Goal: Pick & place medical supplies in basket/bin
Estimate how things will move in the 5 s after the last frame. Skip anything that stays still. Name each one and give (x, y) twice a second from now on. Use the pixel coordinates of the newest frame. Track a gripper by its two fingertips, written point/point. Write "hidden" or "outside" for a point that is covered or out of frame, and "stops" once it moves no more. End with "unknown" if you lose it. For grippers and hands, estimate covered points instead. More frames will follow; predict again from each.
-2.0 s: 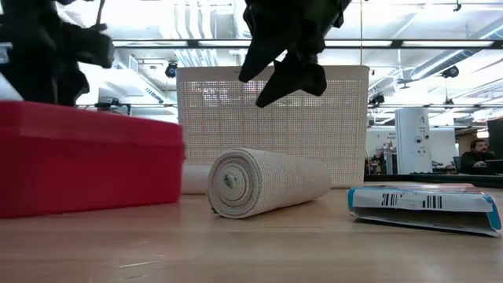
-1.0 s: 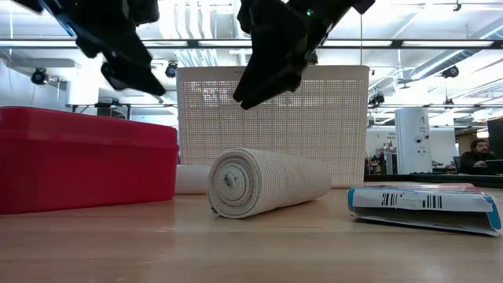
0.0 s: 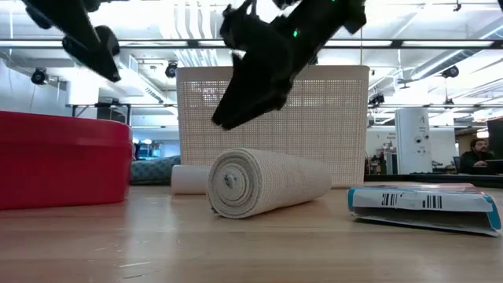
small white gauze roll: (200, 179) (194, 179) (189, 179) (193, 180) (195, 180) (194, 180) (192, 181) (192, 181) (191, 138) (233, 39) hidden
robot's left gripper: (111, 75)/(93, 53) (115, 43)/(101, 22) (117, 45)/(106, 25) (118, 46)/(110, 26) (118, 46)/(110, 26) (118, 46)/(110, 27) (111, 43)/(100, 21) (111, 43)/(100, 21) (107, 39)/(94, 16) outside (113, 9)/outside
robot's right gripper: (215, 125)/(224, 130) (207, 181)/(215, 173) (184, 131)/(193, 129) (167, 180)/(174, 173) (189, 184)/(193, 178) (186, 143)/(187, 143) (175, 142)/(183, 143) (180, 194)/(190, 187) (195, 152)/(199, 154) (225, 46)/(235, 50) (269, 78)/(281, 81)

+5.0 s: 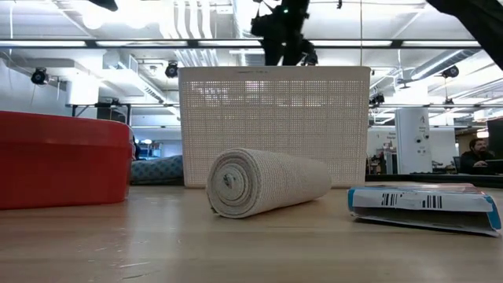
large beige elastic bandage roll: (268, 182) (268, 182) (268, 182) (268, 182) (266, 182) (263, 182) (260, 182) stops
flat cardboard bandage box with barcode: (423, 207) (423, 207) (423, 207) (423, 207) (416, 202) (406, 194) (395, 186) (298, 37) (289, 53) hidden hidden
robot's left gripper: (113, 9)/outside (122, 8)/outside (124, 14)/outside (122, 19)/outside (122, 19)/outside (122, 19)/outside (122, 19)/outside (122, 19)/outside (129, 16)/outside (124, 38)/(123, 19) (126, 49)/(127, 31)
robot's right gripper: (269, 78)/(281, 81) (327, 4)/(324, 29) (436, 66)/(463, 90) (426, 146)/outside (404, 193)/(468, 218) (393, 203)/(417, 212) (386, 181)/(386, 181) (312, 28)/(312, 28) (307, 48)/(308, 48) (283, 69)/(297, 77) (292, 3)/(274, 12)

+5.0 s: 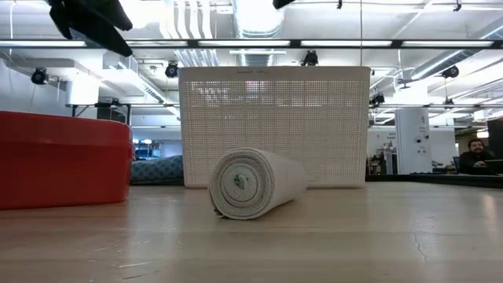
red first aid case: (49, 160) (49, 160) (49, 160) (49, 160) (49, 160) (49, 160) (49, 160) (49, 160) (56, 159) (87, 158) (104, 158)
large beige elastic bandage roll: (257, 182) (257, 182) (257, 182) (234, 182) (212, 66) (249, 30) hidden hidden hidden hidden hidden
robot's left gripper: (126, 49)/(127, 31) (117, 42)/(112, 15) (118, 38)/(113, 9) (118, 37)/(111, 8) (105, 38)/(93, 9) (102, 33)/(92, 4) (93, 46)/(89, 23) (39, 86)/(46, 77) (21, 121)/(22, 122) (50, 128)/(50, 124) (57, 113)/(55, 107)
robot's right gripper: (292, 3)/(274, 12) (282, 81)/(242, 78) (285, 145)/(235, 142) (276, 197)/(231, 178) (222, 130)/(221, 130) (256, 2)/(259, 4) (262, 45)/(278, 49) outside/(251, 19) outside/(187, 12) (202, 69)/(230, 89) (191, 122)/(216, 137)

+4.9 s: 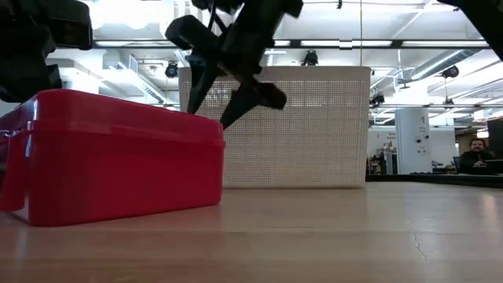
red first aid case: (106, 158) (95, 156) (106, 156) (158, 81) (255, 0) (277, 101) (283, 140) (284, 148) stops
robot's left gripper: (55, 112)/(53, 107) (73, 114)/(72, 110) (81, 107)/(81, 102) (100, 60)/(99, 56) (100, 16)/(100, 12) (99, 25)/(100, 21) outside outside outside (47, 123)/(9, 108) outside
robot's right gripper: (192, 114)/(217, 128) (184, 139)/(214, 156) (201, 165)/(232, 179) (229, 147)/(234, 149) outside (293, 79)/(295, 80) (262, 100)/(280, 107) (249, 2)/(264, 10) (258, 5)/(273, 13) (258, 8)/(273, 17) outside/(267, 12)

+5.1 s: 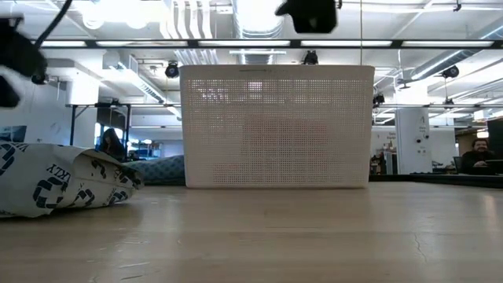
white packet with blue cross logos: (49, 179) (90, 177) (140, 173) (125, 181) (73, 175) (74, 181) (74, 181) (75, 180) (81, 179) (77, 182) (80, 169)
robot's left gripper: outside outside (82, 141)/(66, 123) (83, 134)/(65, 114) (80, 124)/(62, 102) (16, 92)/outside outside outside outside (30, 135)/(33, 131) (8, 162)/(11, 158)
robot's right gripper: outside/(275, 12) (284, 76)/(312, 113) (267, 144)/(304, 177) (186, 156)/(224, 192) (150, 91)/(171, 116) (185, 109)/(196, 118) (177, 134)/(186, 140) (152, 153)/(160, 159) (135, 174)/(143, 181) (129, 168)/(142, 180) (123, 151)/(144, 179)

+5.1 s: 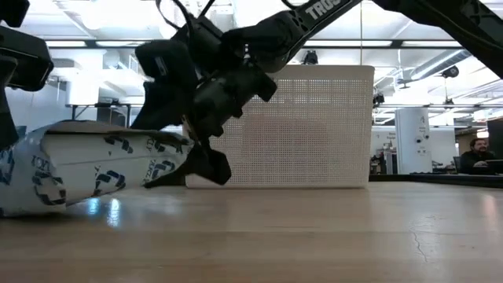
white packet with blue cross logos: (80, 167) (50, 149) (47, 135) (86, 141) (87, 141) (87, 141) (87, 141) (107, 143) (123, 144) hidden hidden
robot's left gripper: (6, 164)/(9, 160) (0, 170)/(3, 166) (41, 155)/(43, 152) (49, 125)/(52, 122) (56, 123)/(58, 120) (22, 120)/(22, 118) (21, 138)/(20, 136) (16, 137)/(15, 135) (10, 120)/(9, 118) (33, 83)/(33, 80) (90, 53)/(92, 49)
robot's right gripper: (120, 148)/(142, 181) (74, 93)/(99, 149) (60, 84)/(79, 123) (75, 78)/(100, 120) (90, 59)/(129, 111) (74, 62)/(128, 111) (55, 86)/(117, 130) (82, 128)/(129, 155) (125, 111)/(138, 120) (222, 36)/(230, 44) (221, 74)/(239, 86)

